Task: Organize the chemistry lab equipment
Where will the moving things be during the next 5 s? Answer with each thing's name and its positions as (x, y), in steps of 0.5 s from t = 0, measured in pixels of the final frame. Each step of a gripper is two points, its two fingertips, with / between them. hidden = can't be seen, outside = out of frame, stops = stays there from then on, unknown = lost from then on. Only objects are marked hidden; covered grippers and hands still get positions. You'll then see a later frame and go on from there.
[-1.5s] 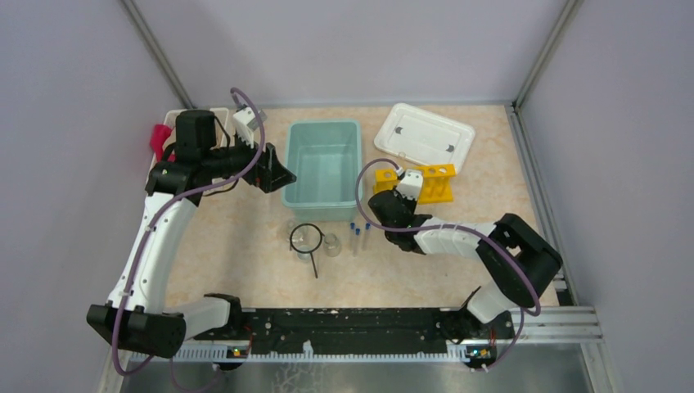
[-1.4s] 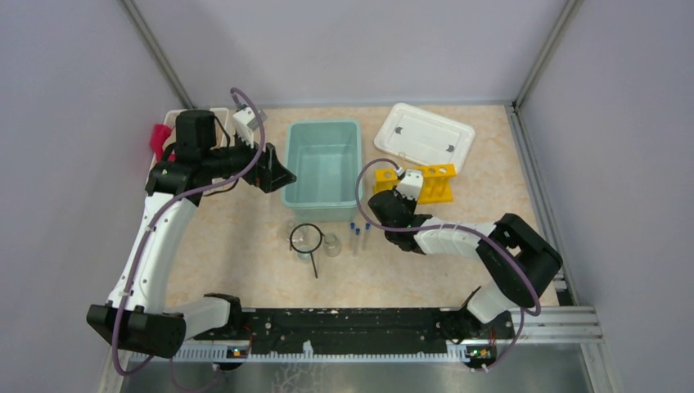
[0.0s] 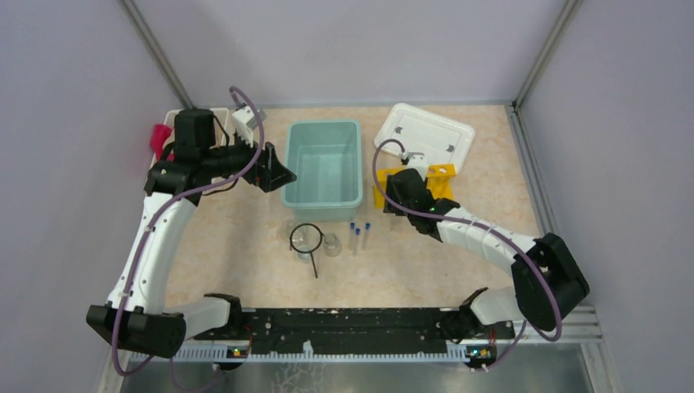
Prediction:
blue-capped test tube: (365, 237) (365, 237) (365, 237) (365, 237) (368, 240) (374, 242) (369, 228) (353, 215) (334, 201) (315, 188) (304, 182)
robot's left gripper: (276, 161)/(296, 175) (274, 161)/(295, 175) (272, 161)/(293, 176) (272, 161)/(293, 176) (272, 159)/(293, 174) (272, 158)/(292, 173) (278, 163)/(296, 179) (298, 182)/(308, 195) (310, 190)/(316, 199) (314, 194)/(315, 195) (310, 191)/(311, 194)
robot's right gripper: (388, 199)/(405, 200) (372, 213)/(382, 214) (364, 228)/(372, 229) (365, 228)/(372, 229) (374, 228)/(380, 229) (376, 231)/(378, 231) (372, 216)/(374, 216) (340, 170)/(342, 170) (313, 167)/(314, 167) (311, 166)/(313, 166) (296, 159)/(316, 161)

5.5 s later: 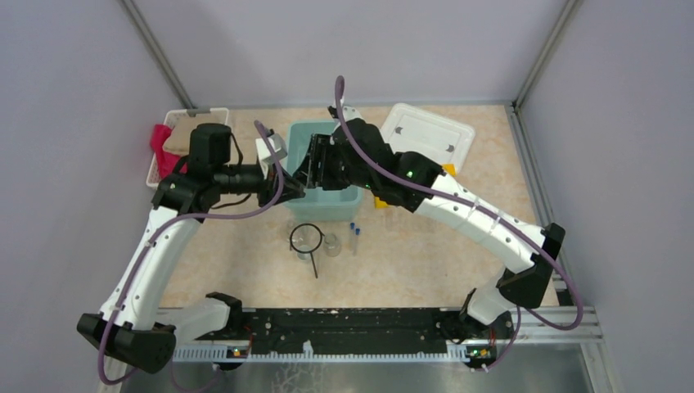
blue-capped test tube: (299, 180) (299, 182) (301, 181) hidden hidden hidden hidden hidden hidden hidden (414, 206)
robot's left gripper: (305, 190)/(306, 193) (305, 193)/(306, 196) (303, 189)/(306, 200) (293, 171)/(309, 196) (291, 168)/(311, 187) (290, 168)/(310, 188) (290, 164)/(310, 184) stops
robot's right gripper: (295, 176)/(311, 176) (297, 174)/(305, 173) (305, 175)/(306, 175) (396, 177)/(397, 177) (420, 199)/(421, 199) (413, 192)/(414, 192) (414, 193)/(415, 193) (414, 199)/(415, 199) (413, 203)/(417, 204) (412, 190)/(420, 192) (364, 221)/(369, 222)

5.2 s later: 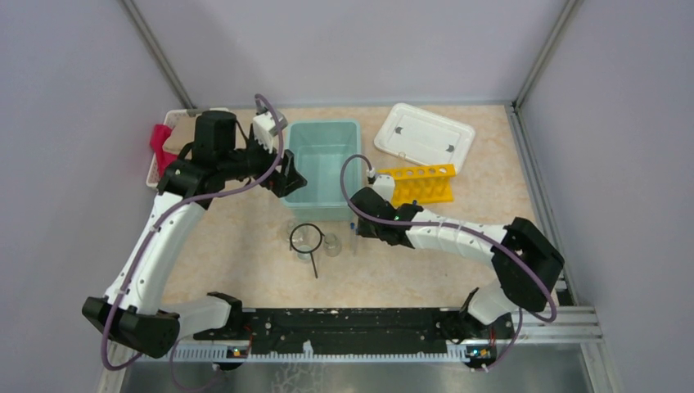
blue-capped test tube: (356, 241) (356, 241) hidden hidden hidden (336, 179) (307, 174) (303, 173) (301, 176) stops
robot's left gripper: (285, 162)/(306, 180) (283, 159)/(305, 178) (282, 158)/(304, 177) (282, 158)/(304, 177) (287, 160)/(306, 181) (296, 171)/(311, 193) (300, 174)/(312, 192) (305, 181)/(311, 189) (305, 184)/(305, 184) (300, 185)/(301, 186) (299, 185)/(299, 187)
robot's right gripper: (360, 225)/(366, 226) (357, 235)/(362, 235) (356, 241)/(361, 241) (364, 241)/(366, 241) (373, 220)/(376, 220) (330, 172)/(332, 172) (305, 171)/(307, 171) (302, 171)/(304, 172) (299, 170)/(307, 171) (299, 172)/(314, 173) (293, 170)/(302, 170)

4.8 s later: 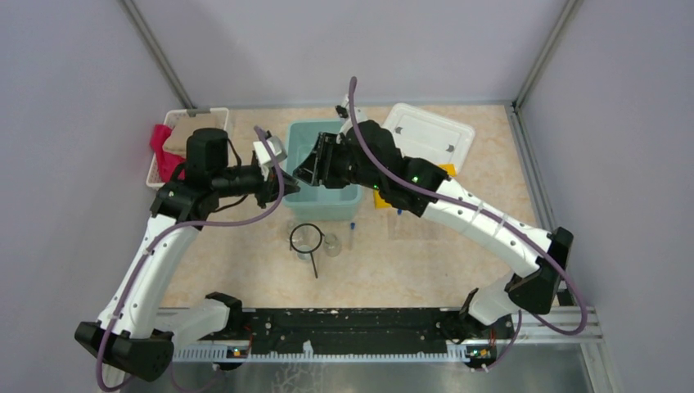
blue-capped test tube: (296, 179) (303, 179) (338, 180) hidden hidden hidden hidden hidden hidden (429, 212) (429, 212)
robot's left gripper: (299, 185)/(300, 186) (297, 189)/(298, 190) (288, 173)/(303, 202) (287, 172)/(305, 196) (287, 172)/(305, 195) (286, 171)/(305, 193) (286, 169)/(305, 192) (286, 168)/(305, 192) (283, 165)/(303, 187) (279, 160)/(300, 180) (278, 160)/(299, 180)
robot's right gripper: (296, 172)/(308, 172) (297, 172)/(300, 172) (343, 174)/(346, 174) (426, 204)/(429, 204) (432, 201)/(435, 202) (430, 203)/(433, 203) (429, 208)/(432, 208) (426, 207)/(434, 209) (407, 193)/(417, 195) (351, 231)/(358, 230) (352, 234)/(358, 234)

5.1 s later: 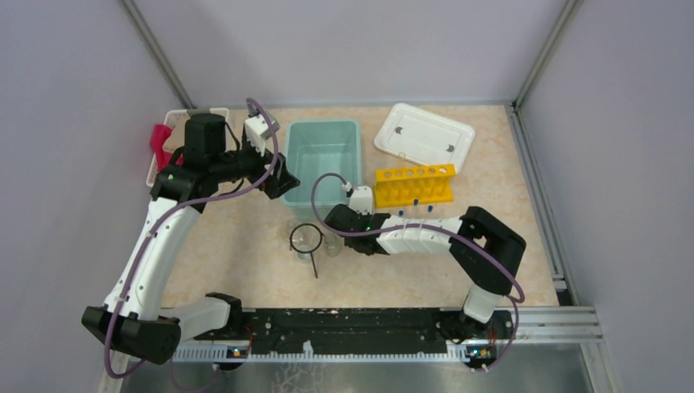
blue-capped test tube: hidden hidden hidden hidden (374, 246) (375, 246) (356, 227) (331, 200) (309, 178) (305, 177) (301, 177)
robot's left gripper: (278, 160)/(299, 180) (277, 158)/(298, 179) (278, 160)/(298, 181) (280, 161)/(299, 182) (279, 159)/(299, 181) (280, 160)/(299, 183) (281, 162)/(299, 184) (295, 172)/(308, 193) (303, 180)/(311, 195) (308, 187)/(308, 188) (302, 184)/(302, 184)
robot's right gripper: (352, 234)/(357, 234) (352, 236)/(356, 235) (361, 240)/(364, 240) (370, 244)/(373, 244) (371, 241)/(380, 242) (374, 234)/(377, 234) (374, 207)/(376, 207) (348, 175)/(349, 175) (309, 161)/(310, 161) (306, 159)/(307, 159) (297, 159)/(312, 160)

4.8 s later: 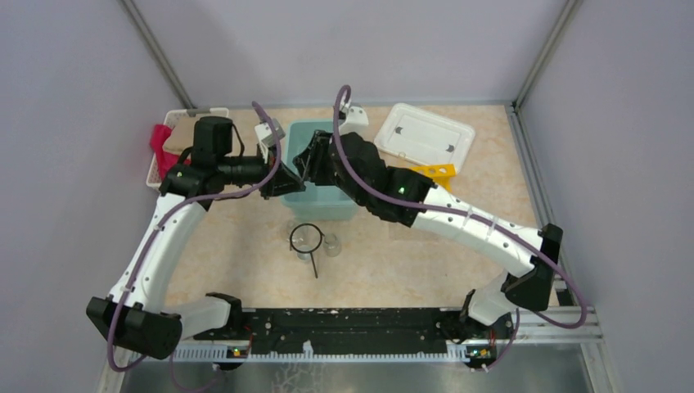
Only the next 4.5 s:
robot's left gripper: (305, 185)/(305, 185) (299, 182)/(300, 183) (298, 183)/(298, 184) (297, 185)/(298, 186) (286, 170)/(302, 194) (281, 168)/(301, 188) stops
robot's right gripper: (296, 159)/(309, 159) (293, 168)/(307, 168) (293, 166)/(302, 166) (295, 167)/(298, 166) (377, 166)/(380, 166) (441, 215)/(444, 215) (441, 216)/(444, 216) (437, 216)/(440, 217) (439, 219)/(442, 220) (440, 222)/(443, 223)

